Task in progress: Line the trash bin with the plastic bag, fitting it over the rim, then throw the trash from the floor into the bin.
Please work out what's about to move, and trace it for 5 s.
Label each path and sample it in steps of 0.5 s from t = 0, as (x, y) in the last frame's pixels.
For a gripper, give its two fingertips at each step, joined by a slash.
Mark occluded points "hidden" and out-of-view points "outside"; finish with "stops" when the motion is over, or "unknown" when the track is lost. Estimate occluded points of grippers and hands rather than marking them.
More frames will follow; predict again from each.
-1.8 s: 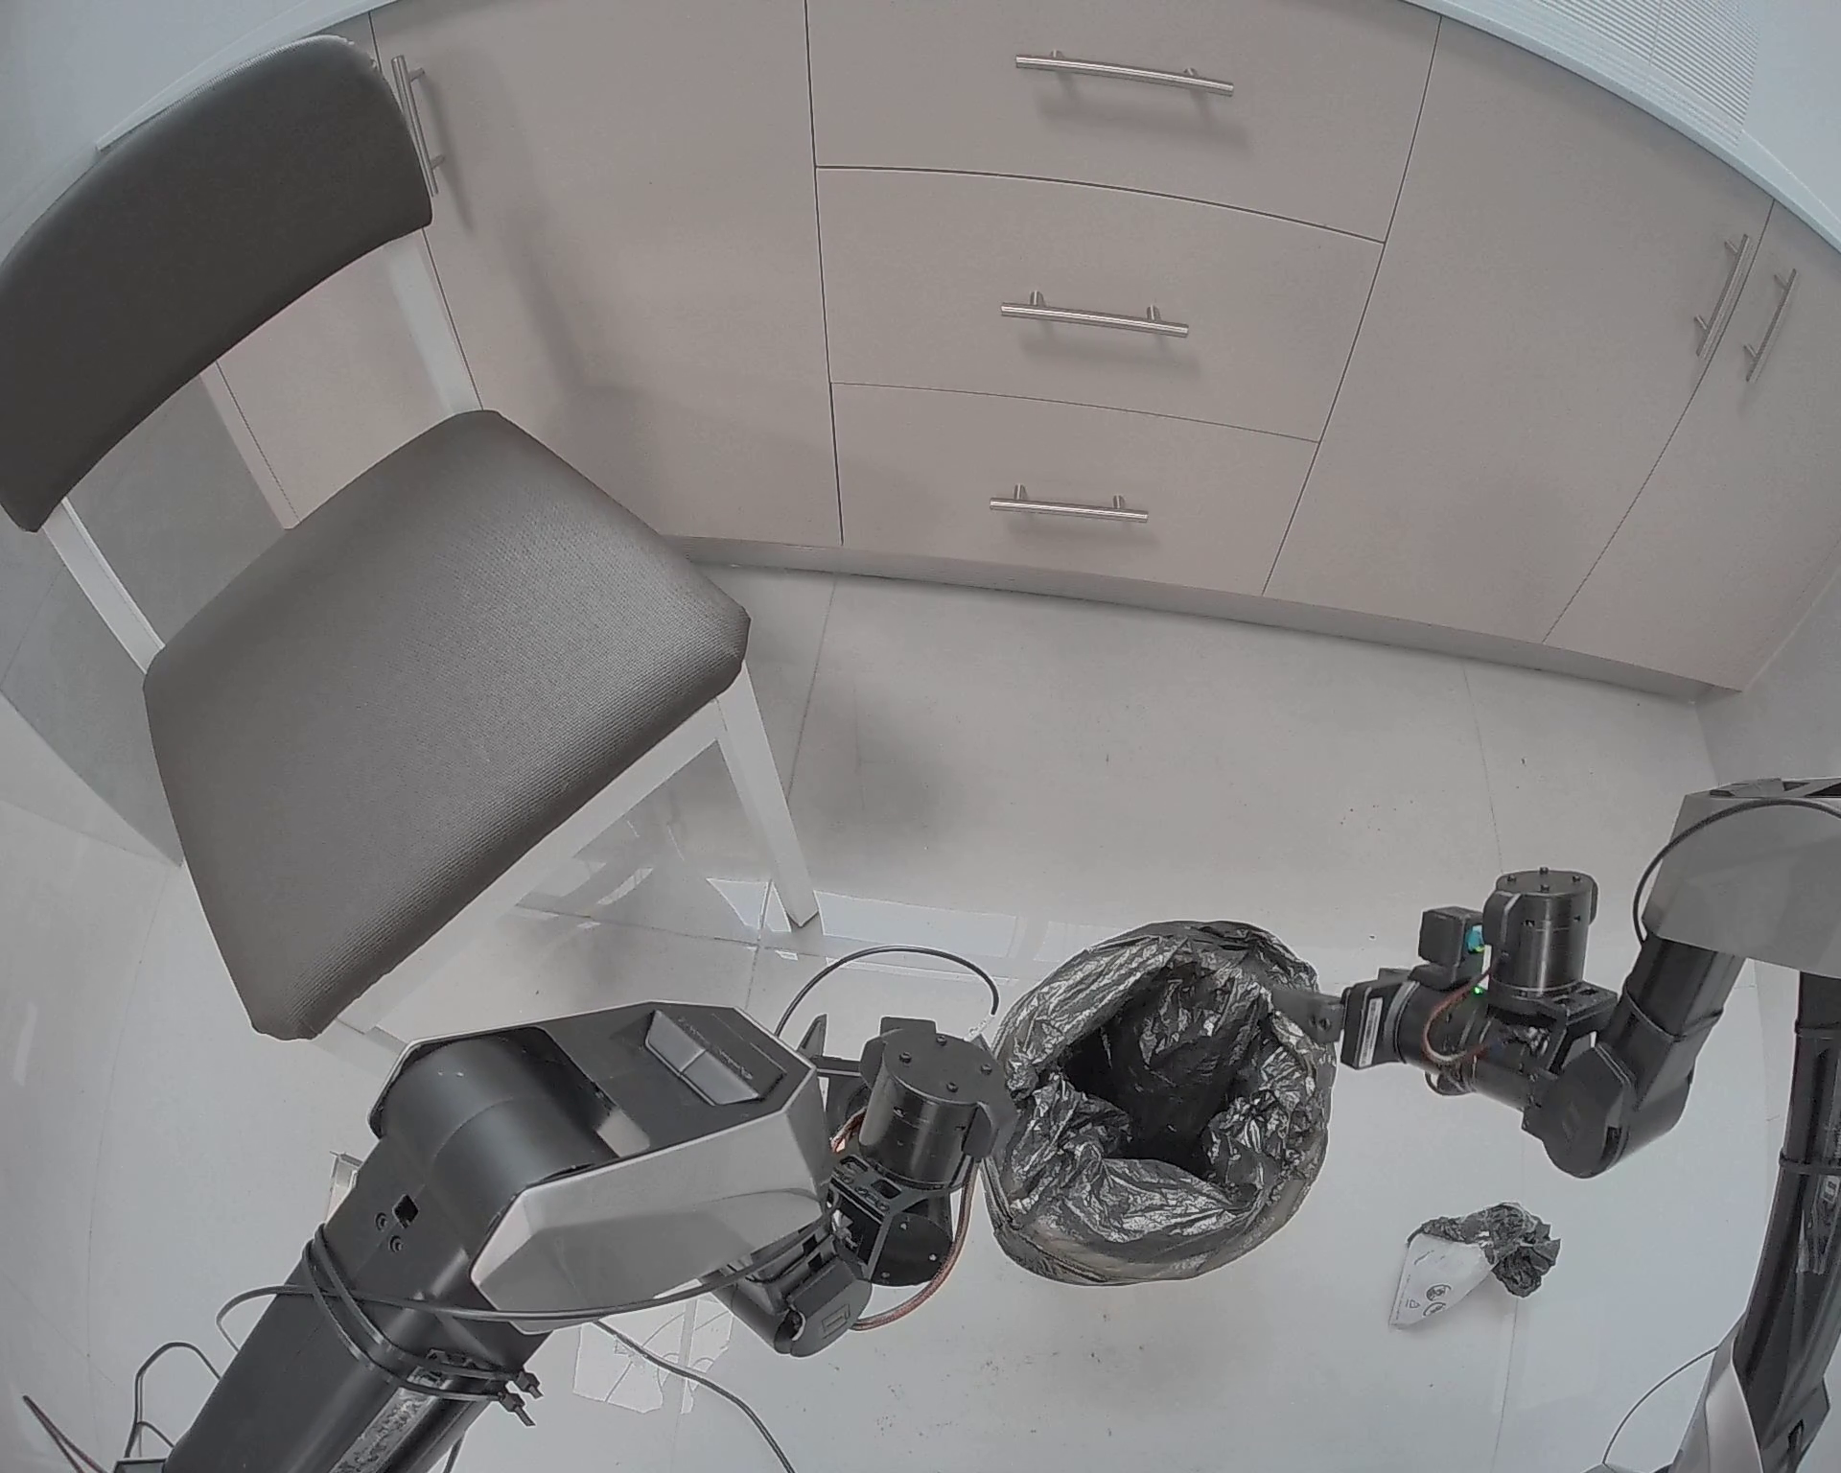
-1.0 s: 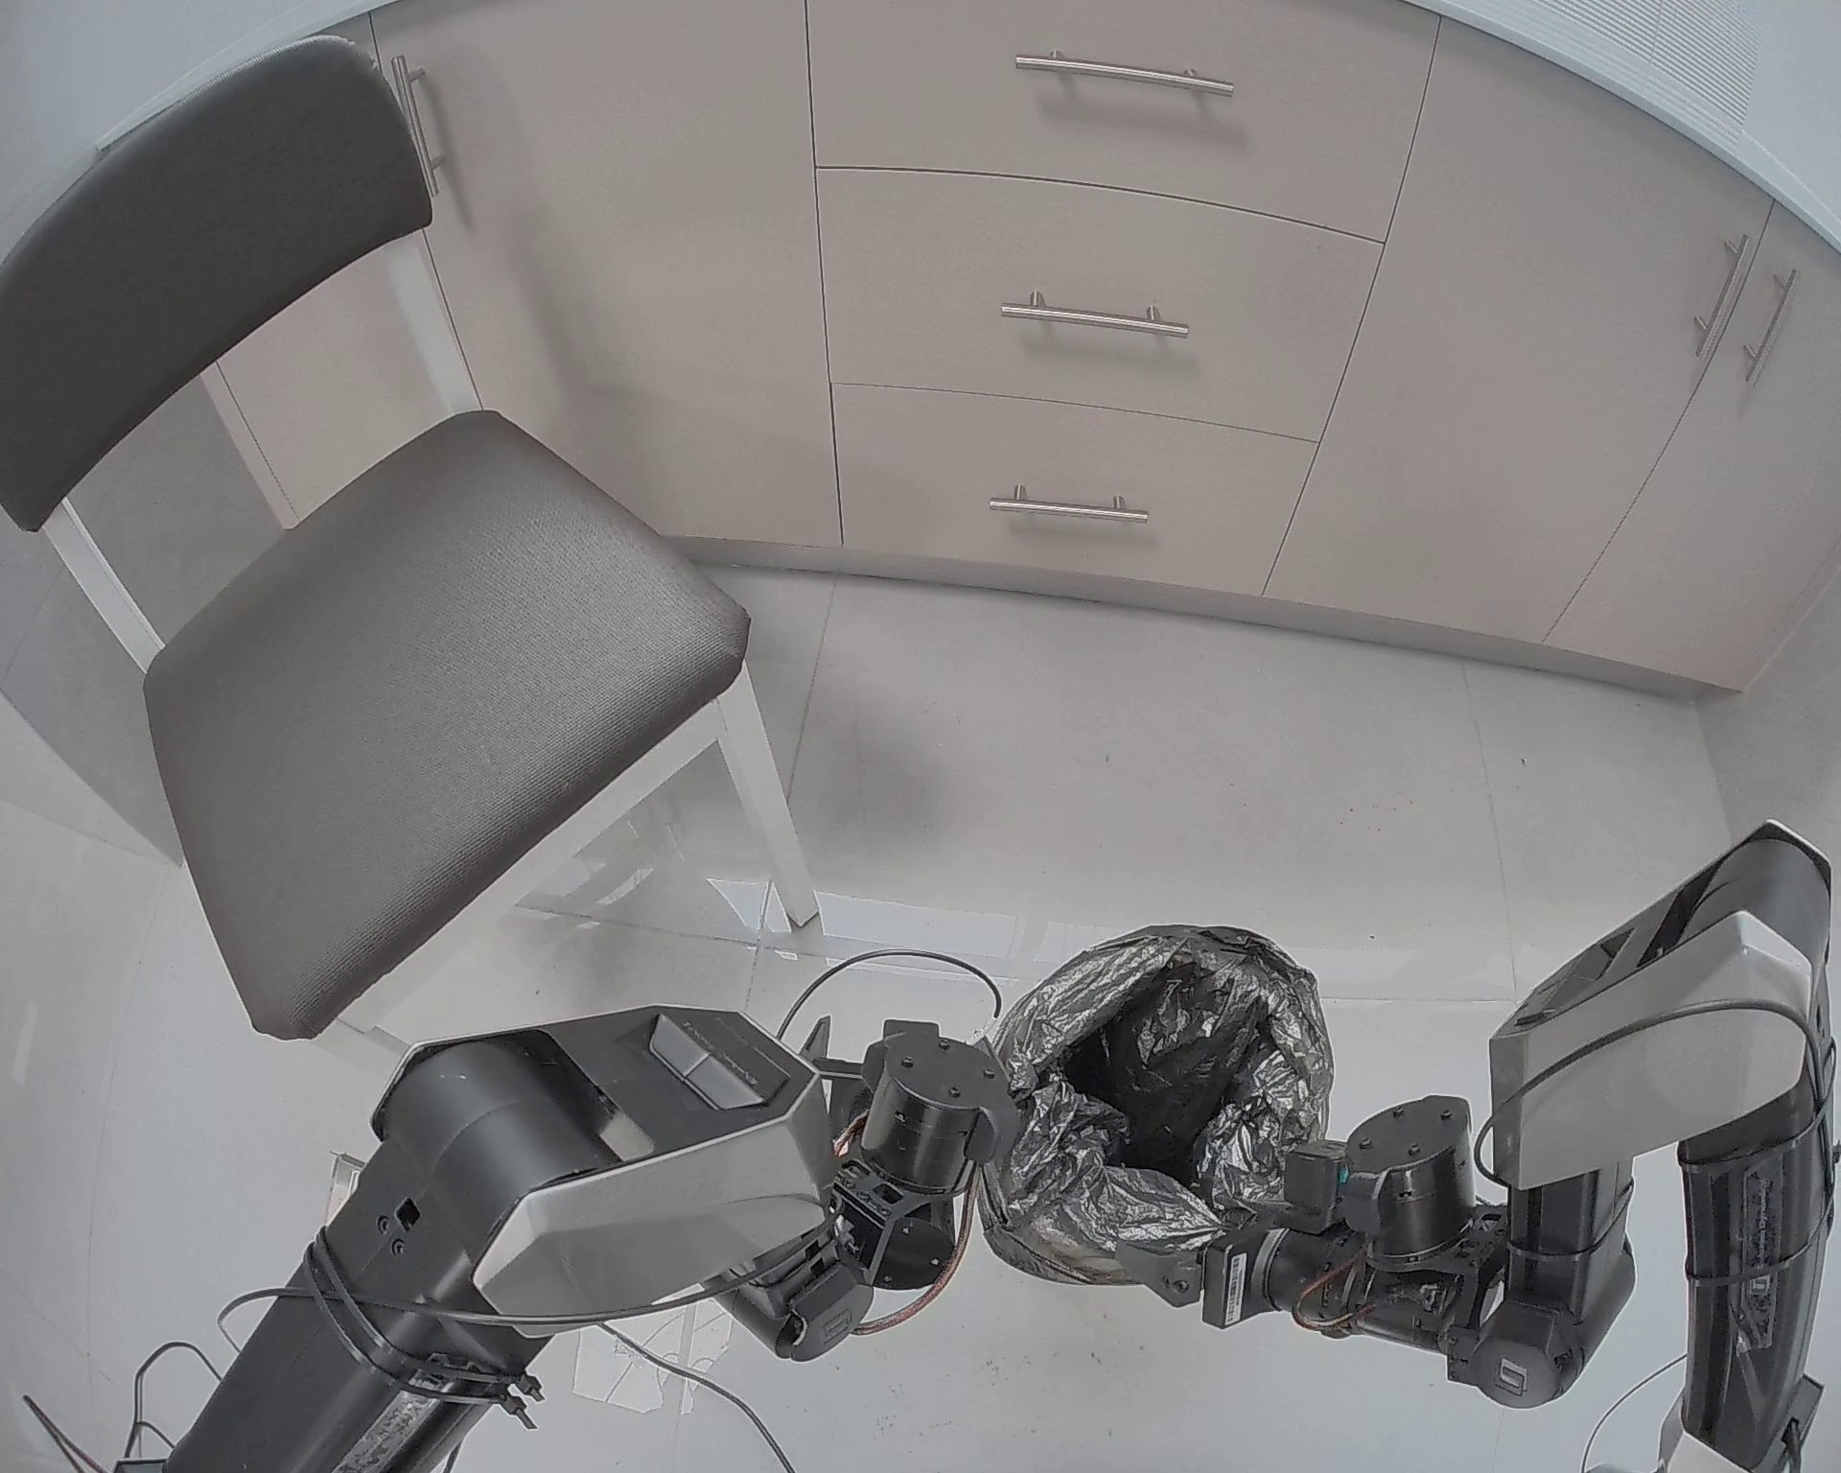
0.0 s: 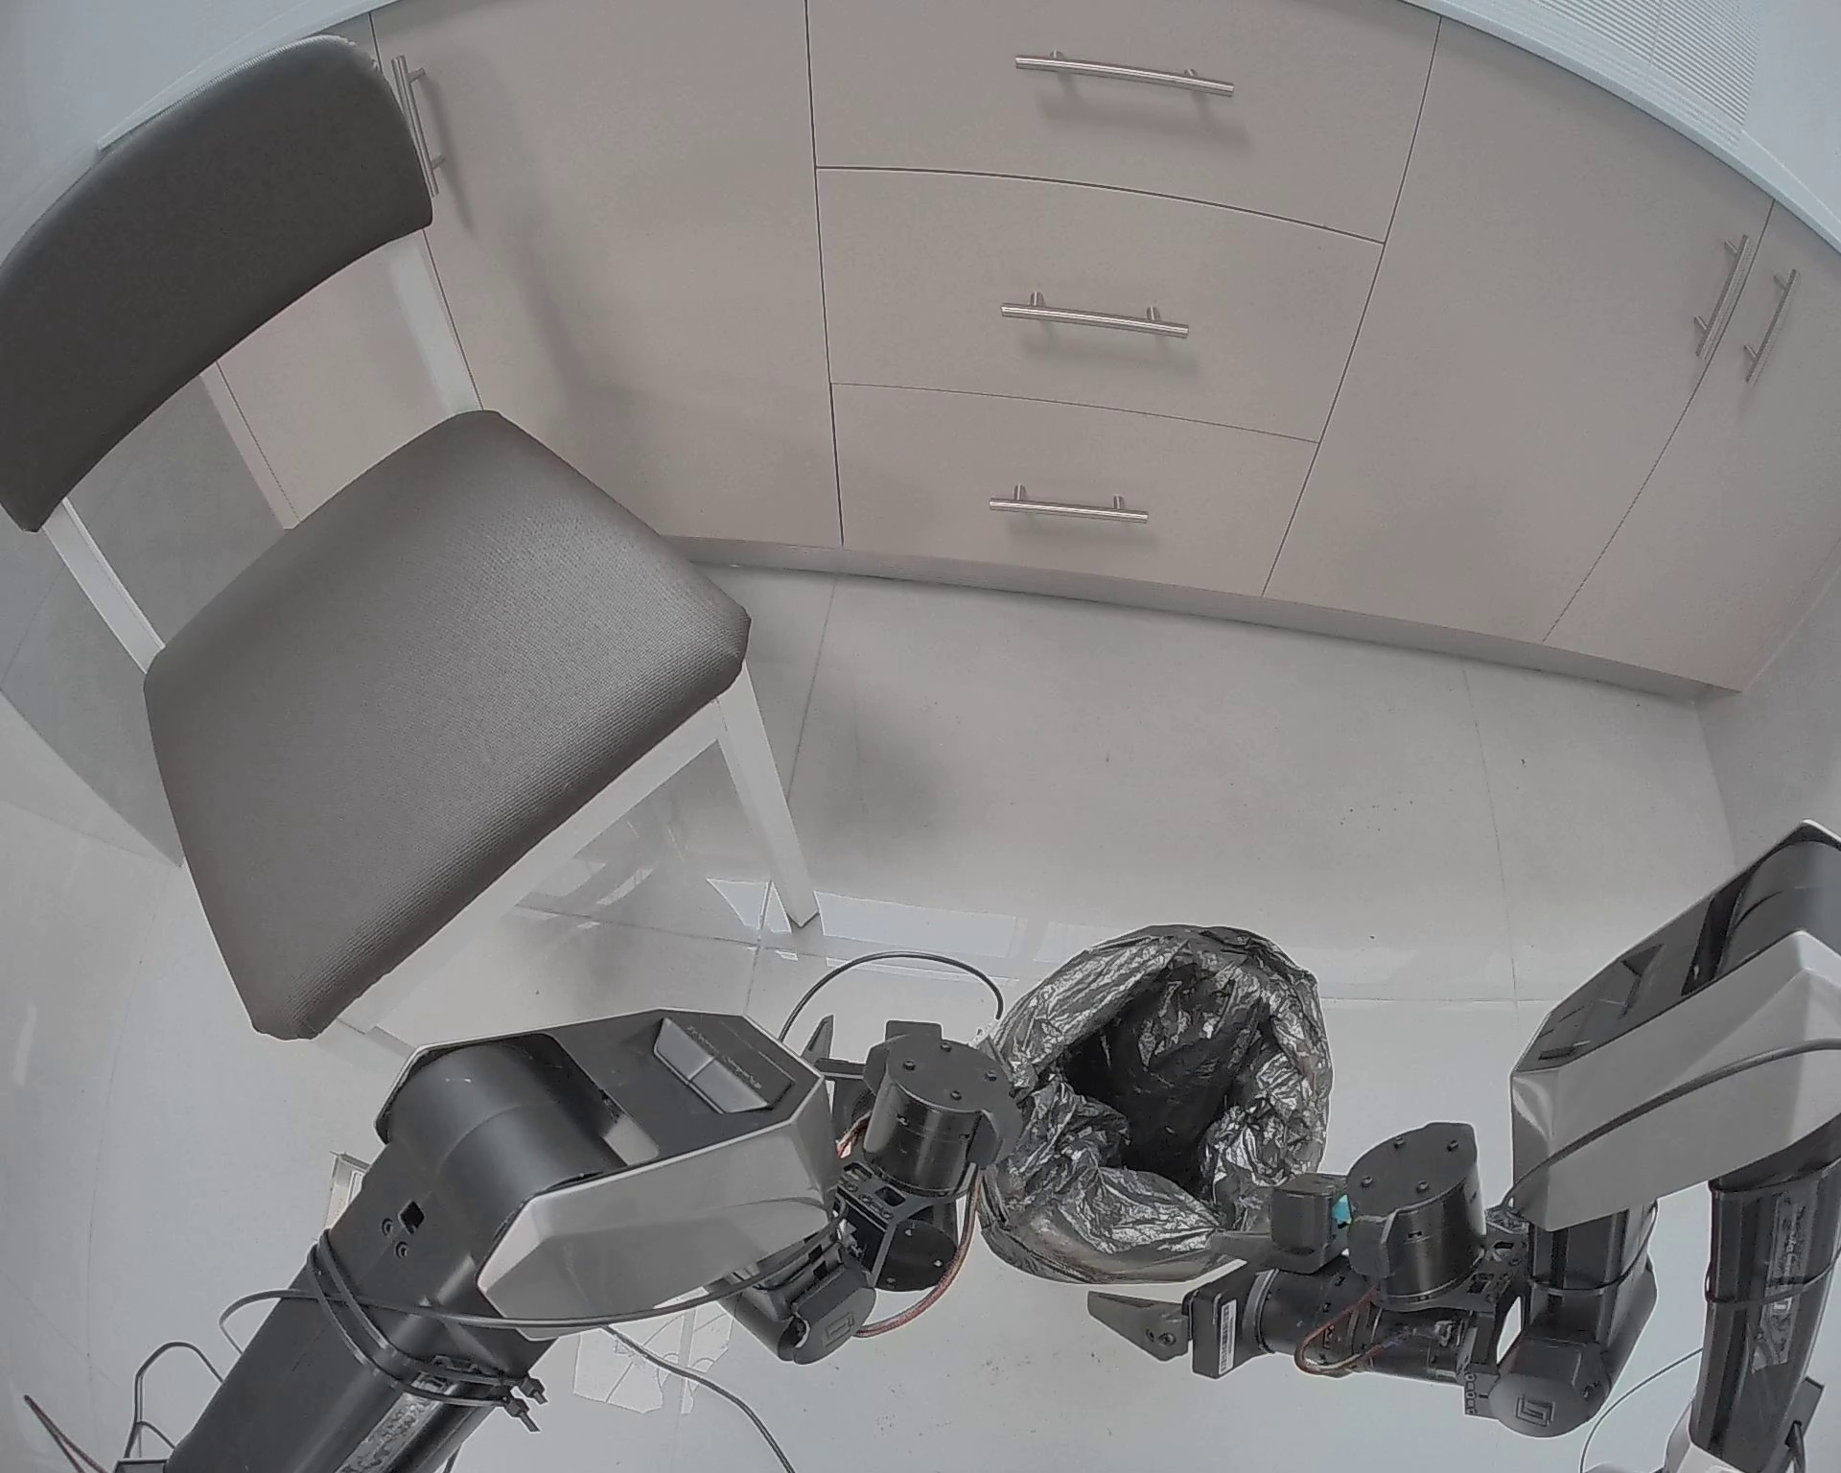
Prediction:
robot's left gripper: (834, 1031)/(976, 1043) (834, 1030)/(976, 1042) (837, 1031)/(978, 1042) (839, 1033)/(981, 1044) (839, 1030)/(981, 1041) (839, 1031)/(981, 1041) (838, 1032)/(980, 1043) (839, 1032)/(981, 1043) (839, 1033)/(980, 1044) (838, 1033)/(979, 1045) (806, 1005)/(958, 1017)
robot's right gripper: (1100, 1298)/(1218, 1244) (1088, 1253)/(1203, 1211) (1081, 1210)/(1192, 1179) (1083, 1192)/(1193, 1166) (1120, 1154)/(1234, 1127) (1112, 1159)/(1222, 1137) (1129, 1160)/(1237, 1147) (1122, 1116)/(1231, 1104) (1144, 1089)/(1255, 1078) (1131, 1084)/(1238, 1078) (1178, 1077)/(1293, 1064)

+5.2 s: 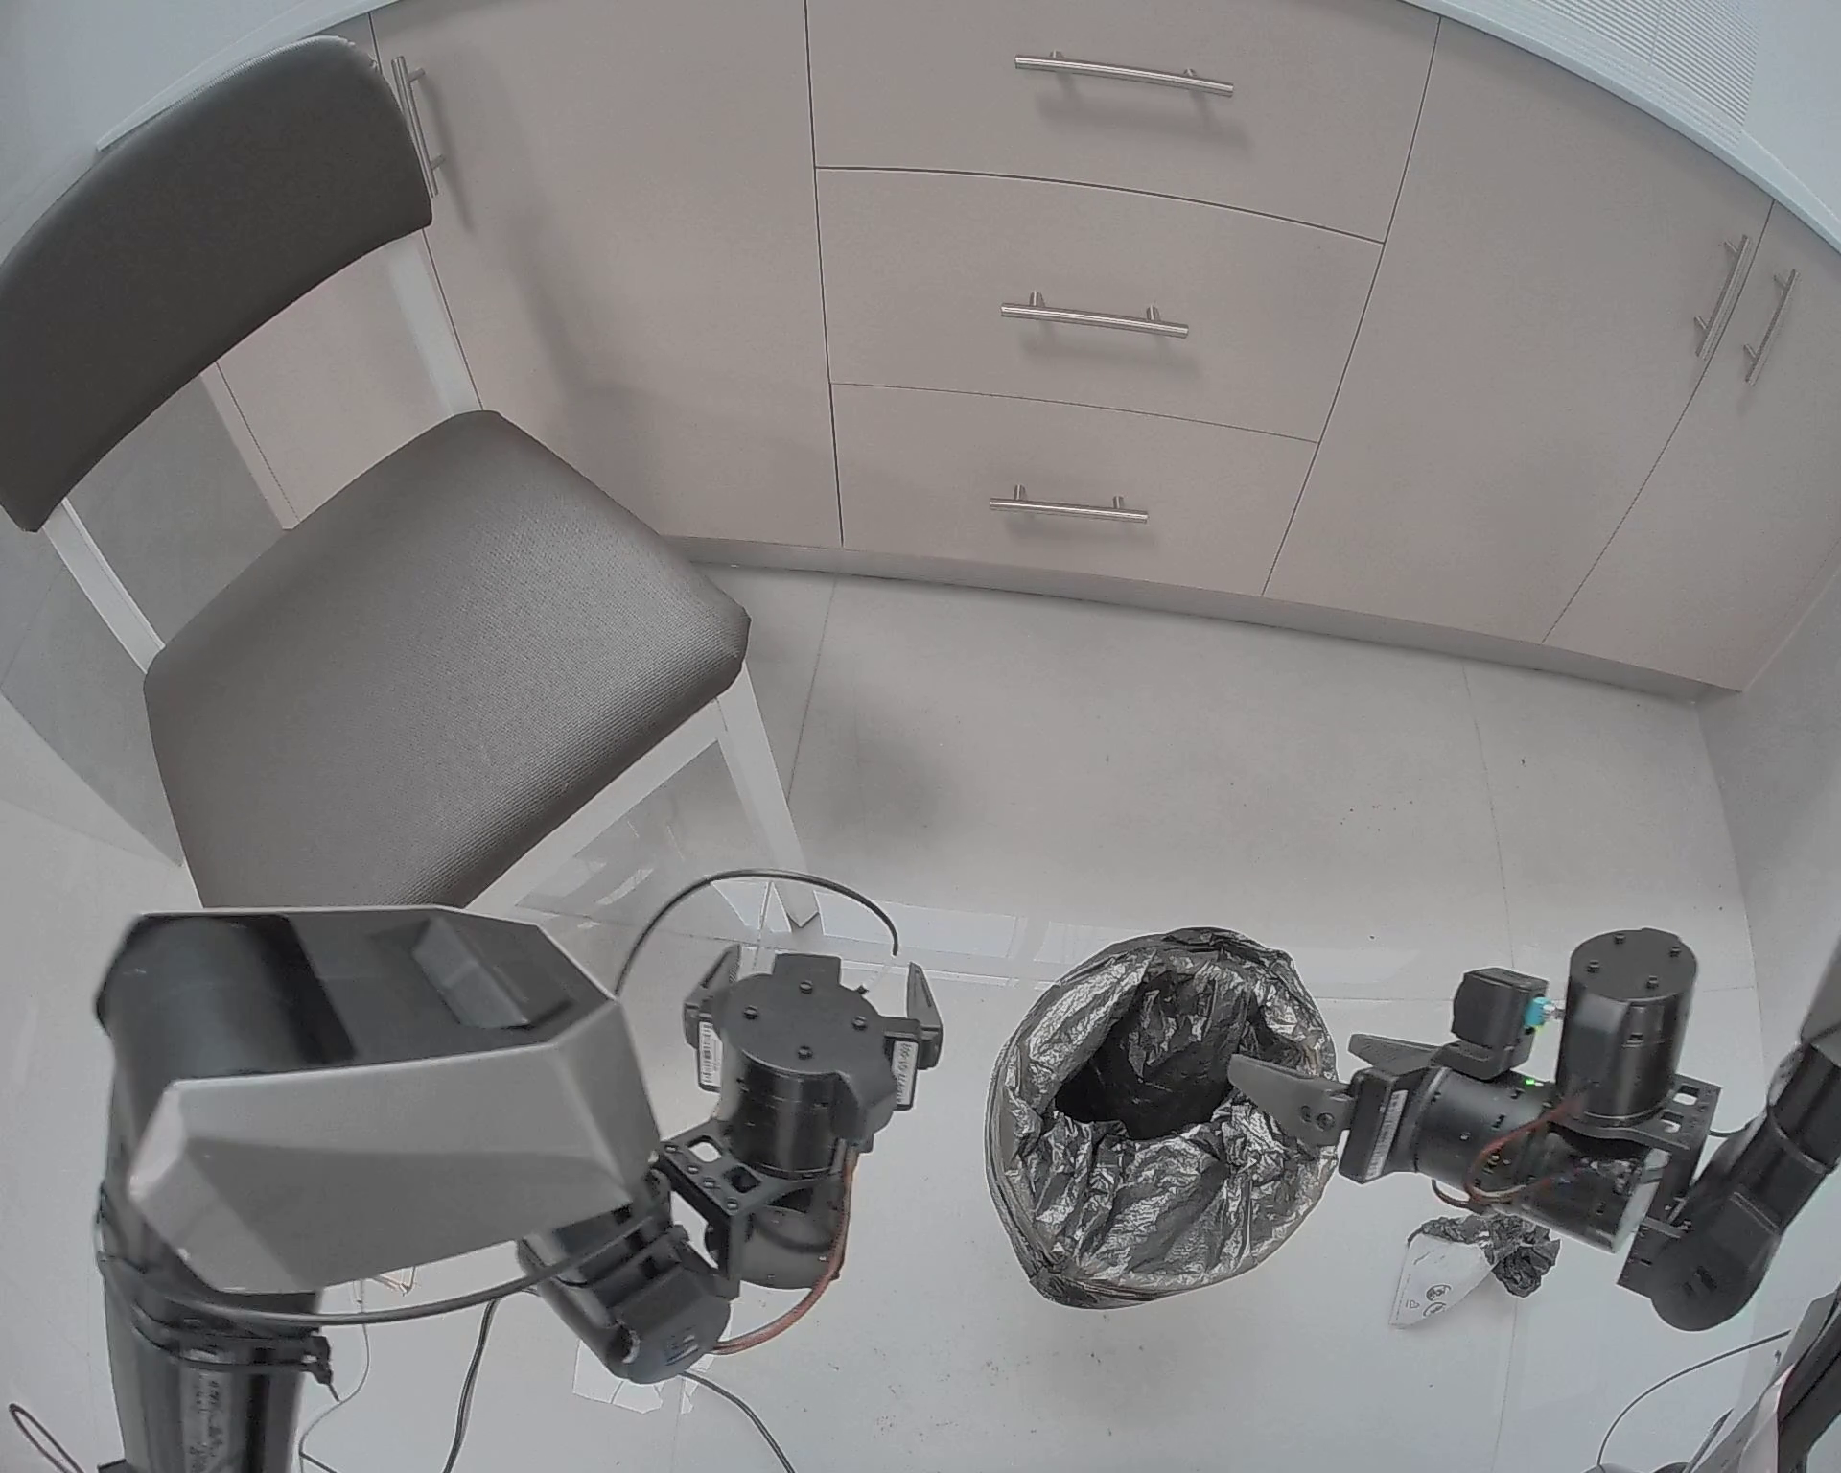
robot's left gripper: (741, 962)/(907, 977) (372, 722)/(565, 717) outside/(113, 805) outside/(17, 1149) (29, 1231)/(153, 1264) (82, 1238)/(215, 1310) (74, 1239)/(192, 1290) stops
robot's right gripper: (1238, 1065)/(1353, 1044) (1392, 1031)/(1493, 1013) (1483, 987)/(1576, 986) (1496, 977)/(1589, 976) (1446, 981)/(1545, 981) (1414, 1003)/(1518, 1001) (1348, 1015)/(1460, 1006) (1222, 1086)/(1348, 1057) (1150, 1047)/(1278, 1026) (1101, 1004)/(1229, 993) (1083, 1006)/(1208, 998)

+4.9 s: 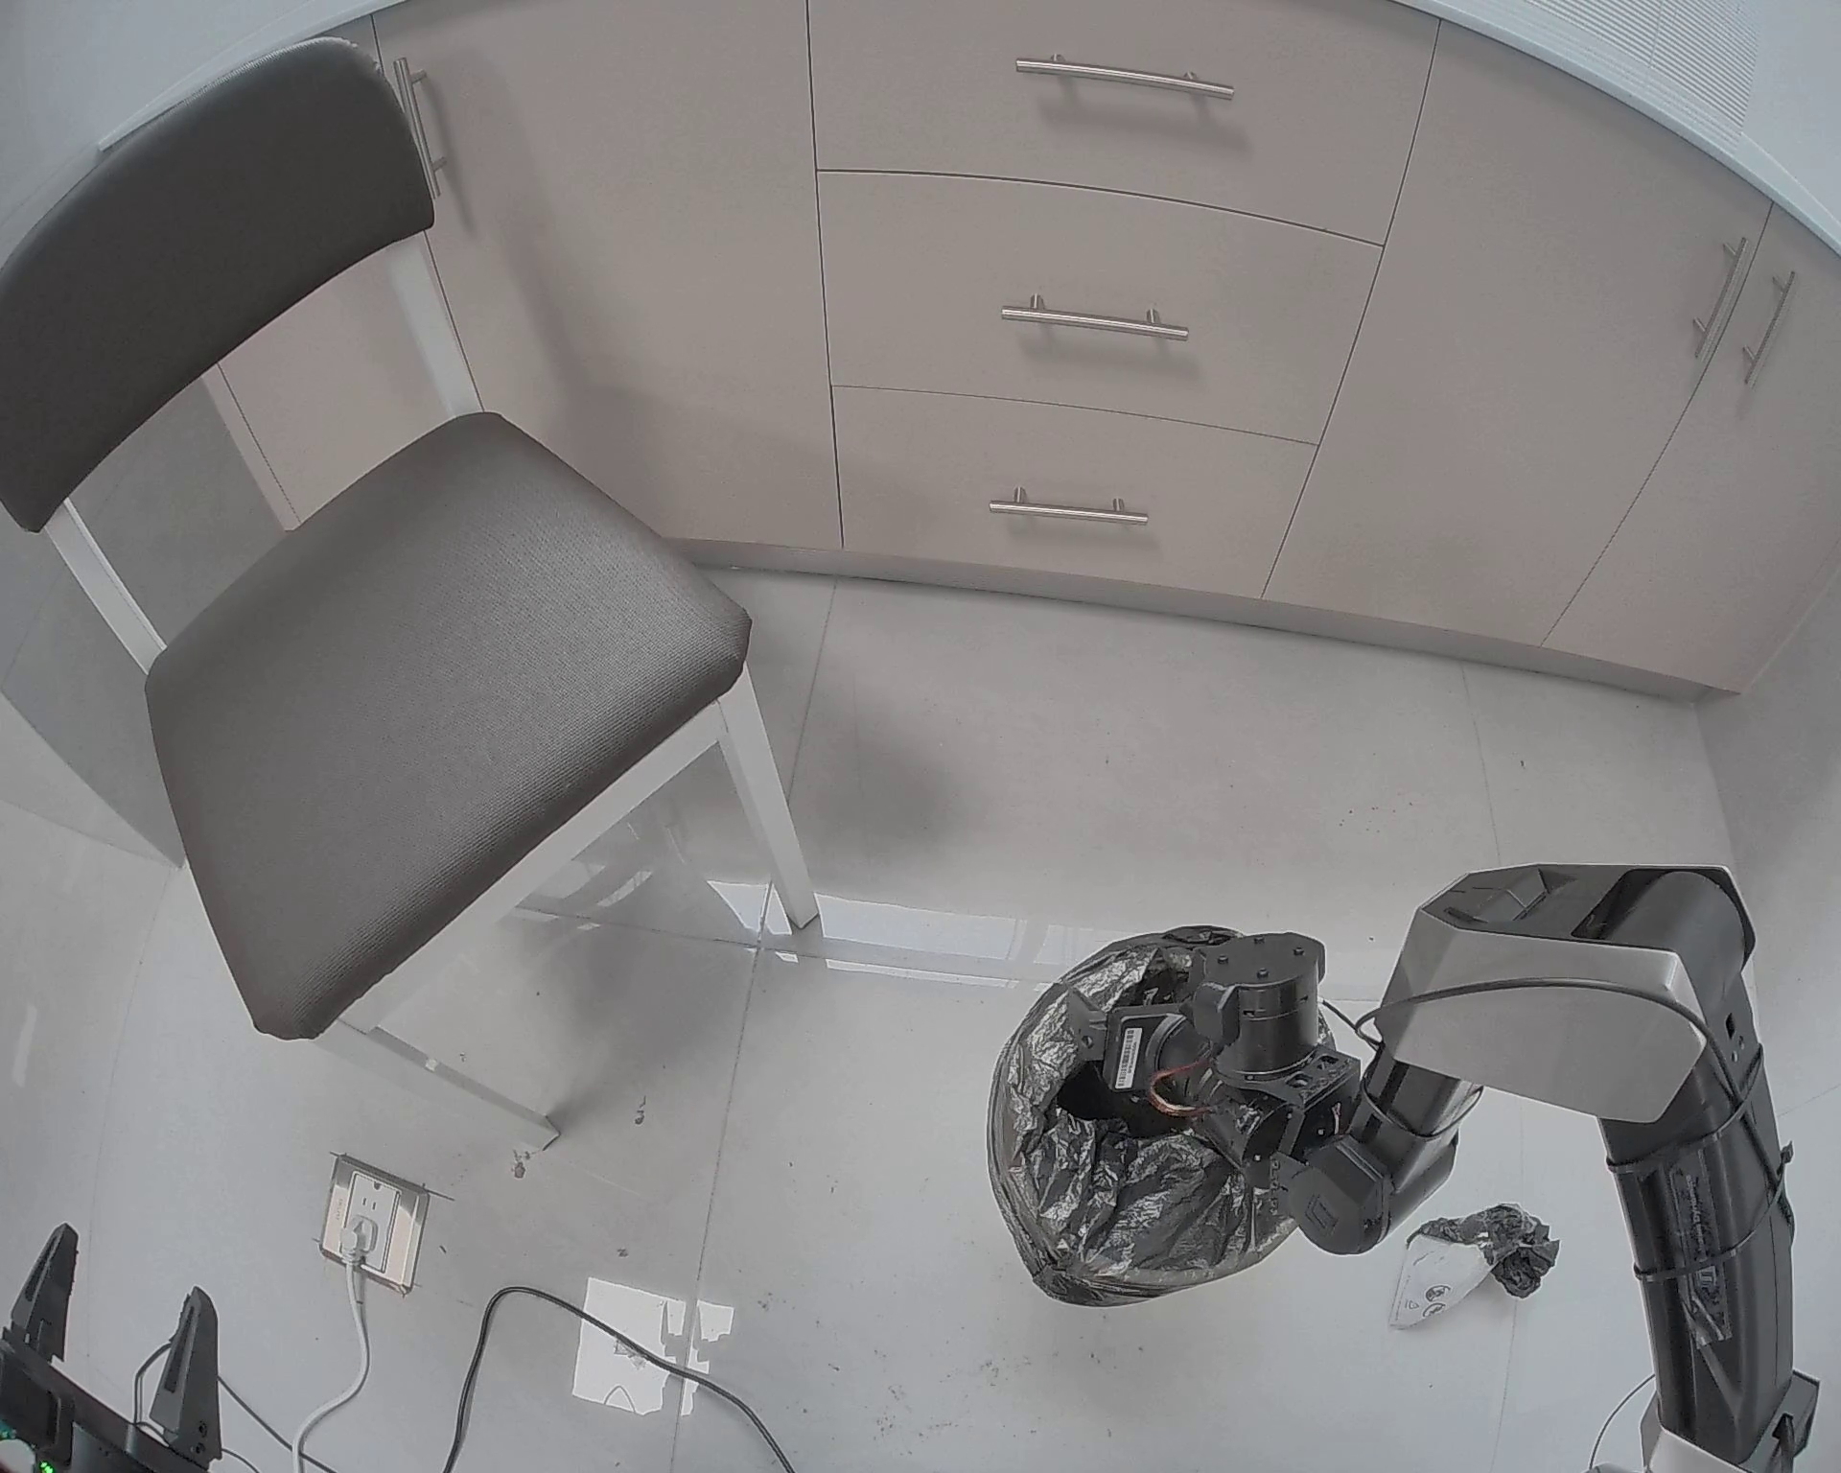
robot's right gripper: (1080, 995)/(1205, 987) (1104, 1039)/(1228, 1031) (1099, 1057)/(1221, 1047) (1133, 1107)/(1260, 1082) (1244, 1193)/(1378, 1136) (1343, 1078)/(1476, 1050) (1463, 918)/(1572, 944) (1453, 813)/(1543, 872) (1465, 1049)/(1548, 1087) (1459, 1256)/(1547, 1262) (1430, 1235)/(1514, 1254)

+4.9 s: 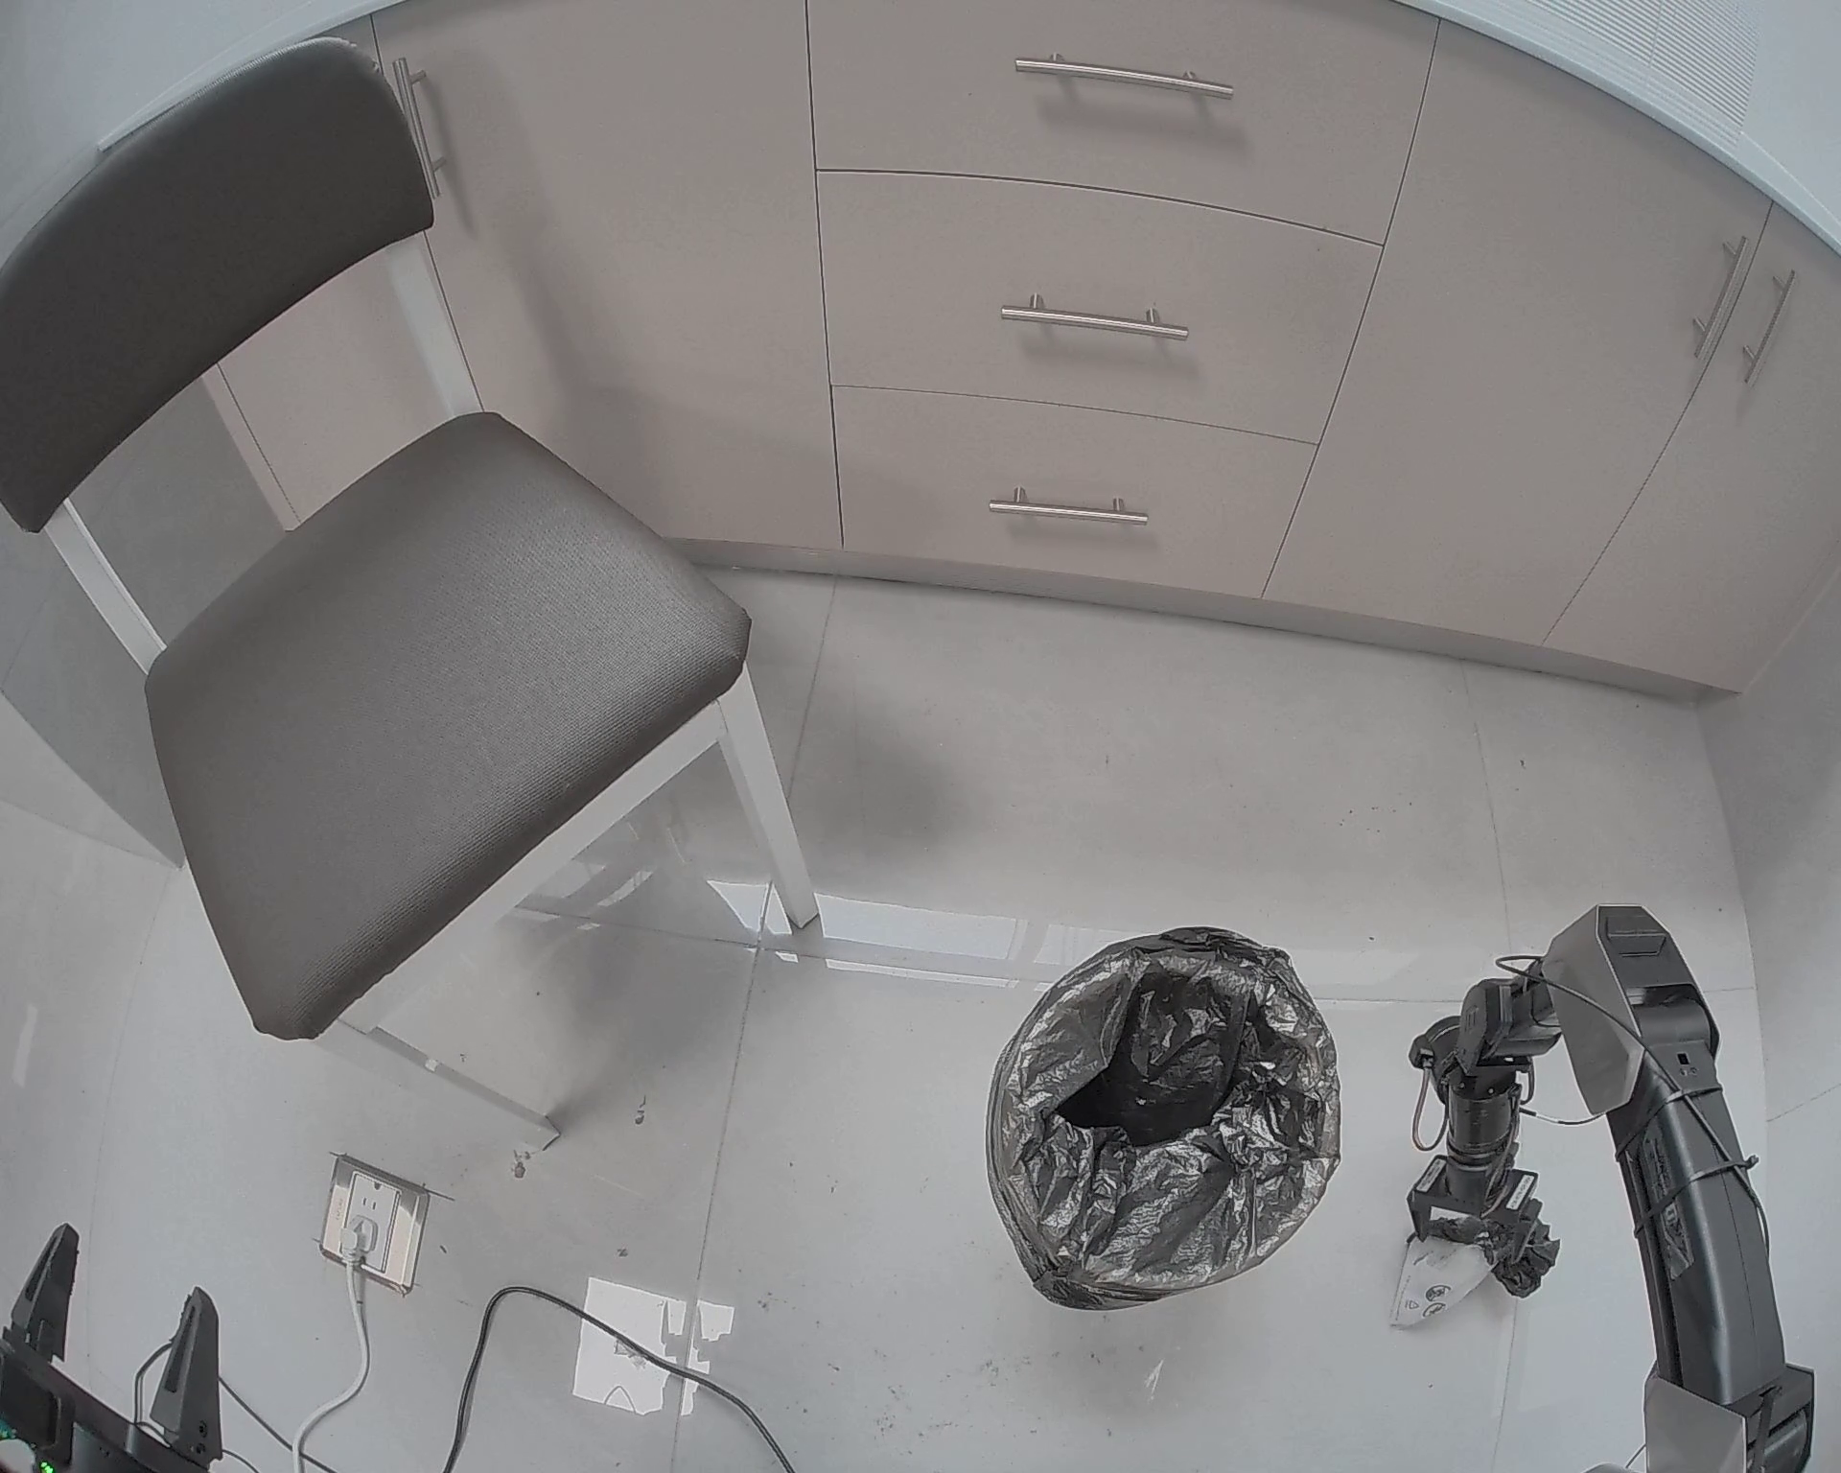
black plastic bin liner: (1162, 1116) (1162, 1116) (1162, 1116) (1162, 1116) (1162, 1116) (1162, 1116) (1162, 1116) (1156, 1030) (1151, 995) stops
crumpled black and white wrapper: (1470, 1260) (1470, 1260) (1470, 1260) (1470, 1260) (1470, 1260) (1470, 1260) (1470, 1260) (1464, 1197) (1461, 1171) (1470, 1177) (1476, 1174)
robot's right gripper: (1432, 1239)/(1517, 1257) (1442, 1203)/(1524, 1221) (1448, 1192)/(1531, 1207) (1437, 1206)/(1527, 1197) (1423, 1224)/(1516, 1214) (1417, 1241)/(1511, 1231) (1417, 1239)/(1511, 1231) (1408, 1237)/(1502, 1232) (1395, 1182)/(1479, 1203) (1420, 1161)/(1502, 1181) (1457, 1166)/(1473, 1171)

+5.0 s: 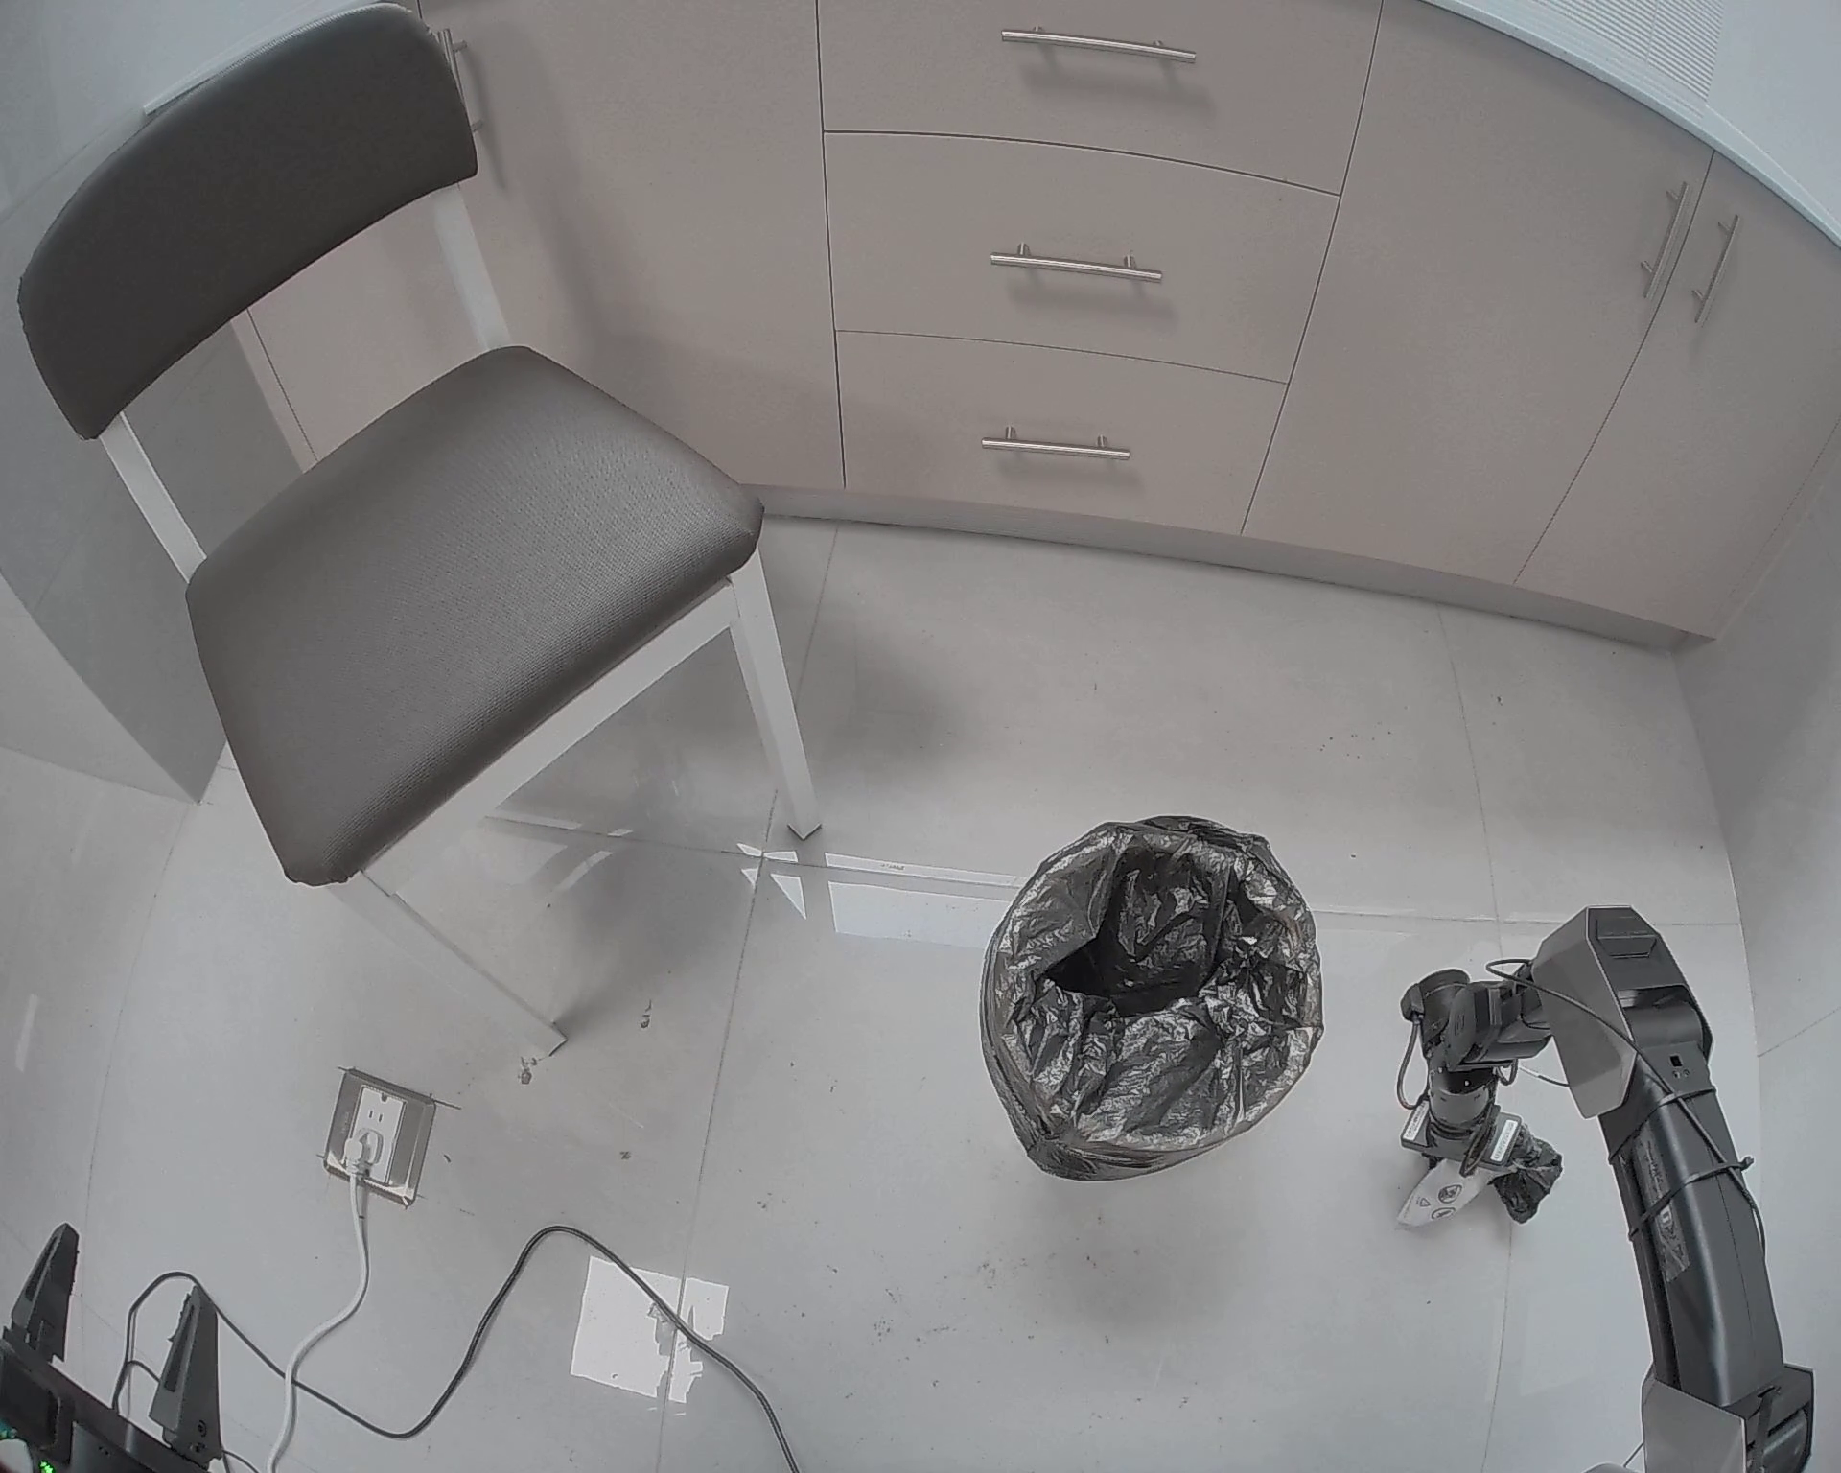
black plastic bin liner: (1151, 995) (1151, 995) (1151, 995) (1142, 1005) (1097, 1050) (1053, 1096) (1090, 1105) (1128, 1113) stops
crumpled black and white wrapper: (1476, 1174) (1479, 1119) (1482, 1065) (1470, 1022) (1400, 1026) (1329, 1030) (1299, 1063) (1269, 1096) (1233, 1116) (1198, 1135) (1174, 1148)
robot's right gripper: (1457, 1166)/(1473, 1171) (1462, 1228)/(1469, 1228) (1473, 1136)/(1483, 1136) (1448, 982)/(1460, 982) (1378, 940)/(1392, 938) (1296, 1011)/(1310, 1008) (1240, 1065)/(1254, 1060) (1223, 1085)/(1237, 1081) (1198, 1109)/(1212, 1104) (1157, 1135)/(1171, 1130) (1146, 1146)/(1177, 1133)

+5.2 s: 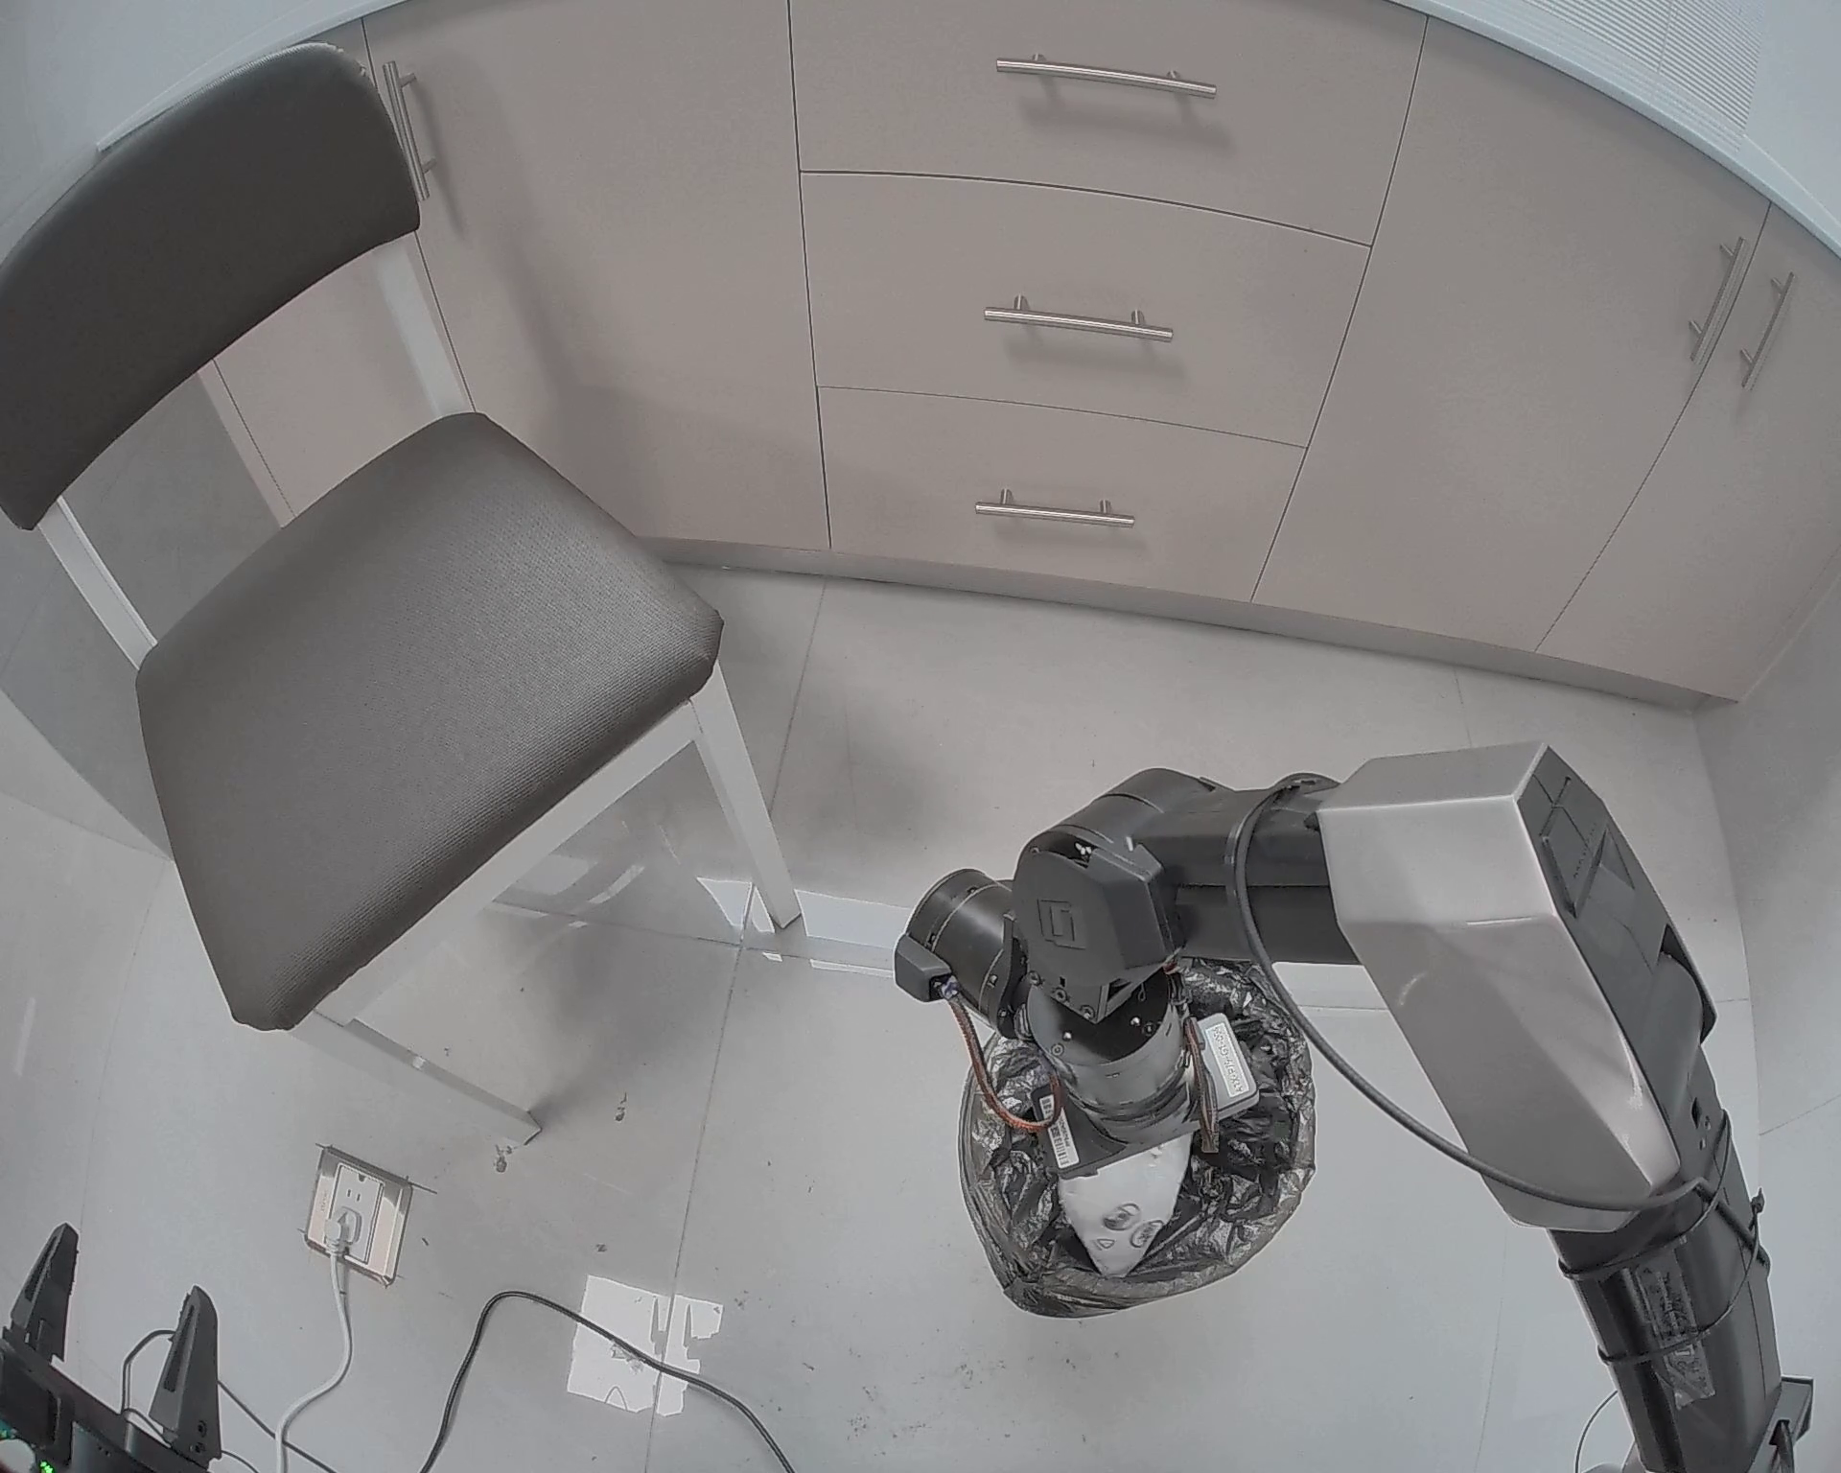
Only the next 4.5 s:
crumpled black and white wrapper: (1162, 1154) (1122, 1159) stops
robot's right gripper: (1098, 1163)/(1227, 1110) (1095, 1156)/(1242, 1095) (1123, 1117)/(1152, 1107) (1111, 1104)/(1117, 1102) (1099, 1091)/(1105, 1090) (1109, 1106)/(1114, 1105) (1127, 1116)/(1132, 1116) (1140, 1131)/(1144, 1130) (1163, 1083)/(1168, 1082) (1261, 957)/(1266, 955)

